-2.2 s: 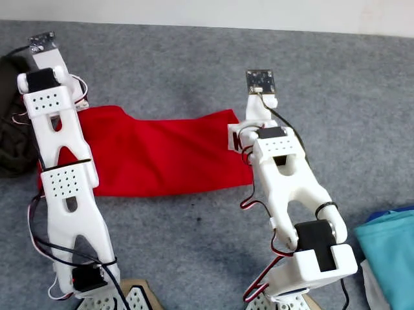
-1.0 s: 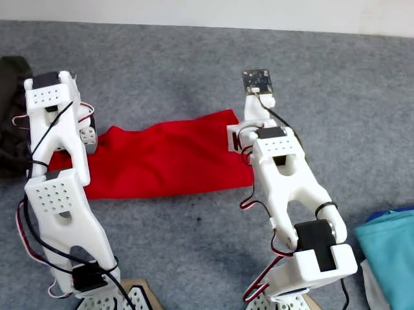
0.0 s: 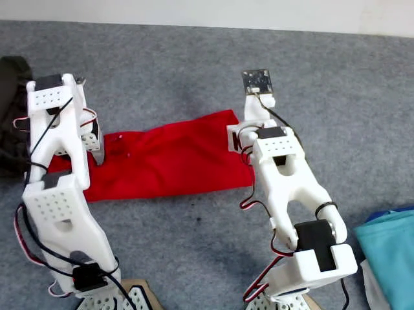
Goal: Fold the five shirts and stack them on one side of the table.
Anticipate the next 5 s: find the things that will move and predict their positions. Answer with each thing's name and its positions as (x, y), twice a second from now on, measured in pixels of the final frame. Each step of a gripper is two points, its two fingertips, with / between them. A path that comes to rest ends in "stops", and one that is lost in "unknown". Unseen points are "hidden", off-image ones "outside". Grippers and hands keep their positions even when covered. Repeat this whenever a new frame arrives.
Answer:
red shirt: (155, 160) (156, 160) (158, 160) (157, 162) (157, 163) (157, 163) (157, 163) (154, 164) (149, 164) (129, 165) (111, 166)
left gripper: (100, 165)/(72, 163) (101, 167)/(74, 163) (110, 161)/(91, 158) (106, 172)/(91, 170) (102, 183)/(91, 181) (100, 187)/(90, 185) (99, 186)/(89, 185) (93, 172)/(79, 172) (82, 152)/(59, 154) (75, 154)/(47, 156) (50, 154)/(29, 158)
right gripper: (238, 146)/(248, 145) (238, 146)/(248, 145) (238, 146)/(248, 145) (239, 148)/(248, 144) (239, 150)/(248, 144) (235, 164)/(241, 148) (232, 166)/(236, 150) (232, 161)/(235, 151) (232, 157)/(234, 152) (184, 151)/(187, 146) (127, 161)/(130, 156)

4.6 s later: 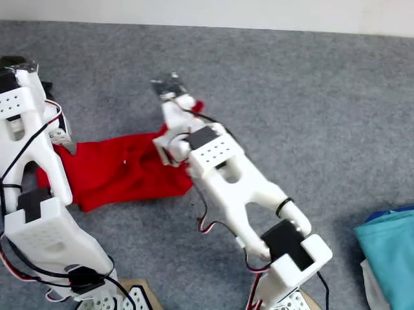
red shirt: (124, 165) (108, 166) (91, 167) (86, 167) (85, 167) (85, 167) (85, 167) (85, 167) (84, 167) (94, 163) (149, 142)
left gripper: (74, 154)/(45, 156) (44, 153)/(25, 159) (15, 153)/(4, 161) (4, 154)/(0, 164) (13, 152)/(0, 162) (45, 154)/(23, 160) (75, 156)/(46, 159) (76, 157)/(50, 161) (70, 155)/(47, 159) (75, 159)/(53, 163) (92, 166)/(75, 168)
right gripper: (172, 149)/(175, 144) (116, 164)/(119, 159) (59, 179)/(62, 174) (44, 186)/(51, 176) (100, 150)/(110, 134) (124, 150)/(134, 131) (134, 165)/(143, 142) (135, 182)/(143, 160) (127, 180)/(135, 164) (137, 170)/(141, 165) (187, 153)/(191, 148)

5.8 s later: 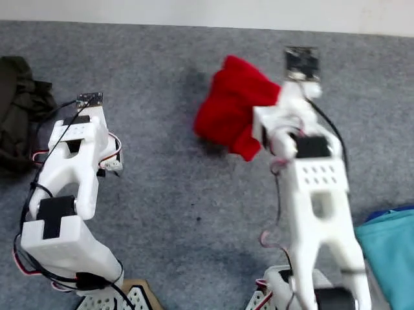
red shirt: (238, 108) (303, 148) (367, 187) (405, 221) (401, 241) (404, 244) (404, 245) (404, 247) stops
right gripper: (267, 127)/(270, 122) (323, 171)/(326, 166) (380, 215)/(381, 210) (413, 254)/(413, 249) (413, 276)/(413, 271) (413, 276)/(413, 271) (413, 266)/(413, 277) (413, 267)/(413, 285) (412, 259)/(413, 278) (409, 232)/(413, 248) (407, 206)/(413, 219)

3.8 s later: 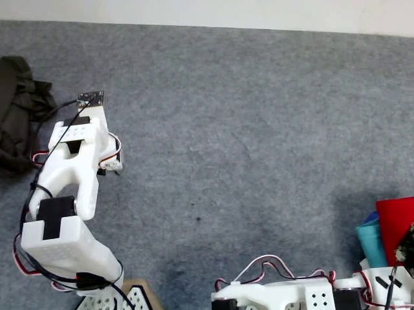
left gripper: (119, 176)/(110, 177) (119, 175)/(110, 177) (119, 175)/(110, 176) (119, 174)/(110, 176) (119, 174)/(110, 176) (118, 172)/(109, 174) (102, 170)/(92, 173) (65, 172)/(54, 176) (28, 174)/(15, 179) (12, 164)/(0, 172) (16, 159)/(8, 163)
right gripper: (413, 270)/(413, 289) (410, 243)/(413, 260) (408, 216)/(413, 231) (406, 200)/(413, 213) outside outside outside outside (277, 169)/(289, 170) stops

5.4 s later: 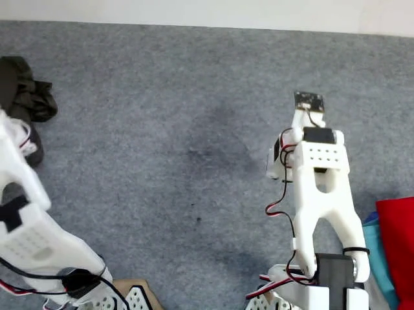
dark olive shirt: (21, 113) (36, 137) (29, 164) (20, 178) (19, 180) (19, 181) (19, 181) (19, 181) (19, 181) (19, 181) (46, 167)
left gripper: (23, 150)/(17, 152) (29, 143)/(22, 146) outside outside outside outside outside outside outside outside outside
right gripper: (270, 175)/(283, 177) (259, 177)/(270, 174) (217, 173)/(227, 163) (138, 160)/(145, 146) (82, 162)/(89, 146) (47, 175)/(58, 157) (39, 178)/(49, 159) (49, 174)/(56, 156) (54, 175)/(59, 161) (53, 160)/(57, 154) (83, 138)/(88, 134)

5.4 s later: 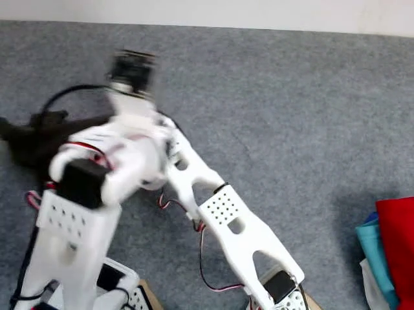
dark olive shirt: (72, 152) (91, 170) (66, 186) (60, 192) (58, 196) (62, 192) (71, 183) (135, 125) (144, 131) (153, 136) (162, 142)
left gripper: (133, 143)/(127, 142) (119, 156)/(114, 154) (39, 141)/(34, 142) (21, 145)/(16, 146) (19, 154)/(14, 154) (16, 155)/(10, 155) (12, 151)/(6, 151) (19, 126)/(14, 129) (31, 126)/(26, 129) (42, 126)/(37, 129) (53, 126)/(49, 129)
right gripper: (114, 120)/(118, 116) (124, 123)/(129, 117) (123, 127)/(130, 117) (113, 147)/(119, 138) (100, 171)/(105, 164) (109, 163)/(114, 158) (133, 134)/(138, 130) (219, 76)/(223, 72) (231, 93)/(235, 89) (244, 110)/(248, 105) (256, 127)/(260, 122)

